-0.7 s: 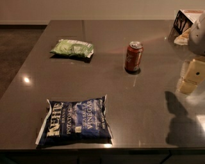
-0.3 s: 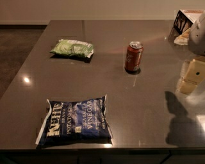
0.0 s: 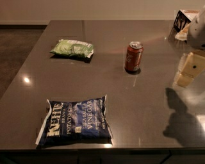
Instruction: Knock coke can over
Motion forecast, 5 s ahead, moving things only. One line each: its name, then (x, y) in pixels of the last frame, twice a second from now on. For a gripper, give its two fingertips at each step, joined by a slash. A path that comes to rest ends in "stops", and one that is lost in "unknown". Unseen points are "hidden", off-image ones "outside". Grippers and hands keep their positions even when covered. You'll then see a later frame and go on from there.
red coke can: (134, 57) (134, 57) (134, 57) (134, 57) (134, 57) (134, 57) (134, 57) (133, 54) (130, 50) (130, 48) (128, 50)
robot gripper: (177, 87)/(176, 37) (170, 76)/(175, 32) (160, 70)/(170, 30) (149, 66)/(163, 31) (139, 61)/(156, 31) (135, 61)/(151, 34) (131, 60)/(146, 37) (130, 55)/(136, 44) (127, 51)/(133, 40) (127, 49)/(131, 39) (125, 53)/(128, 42)

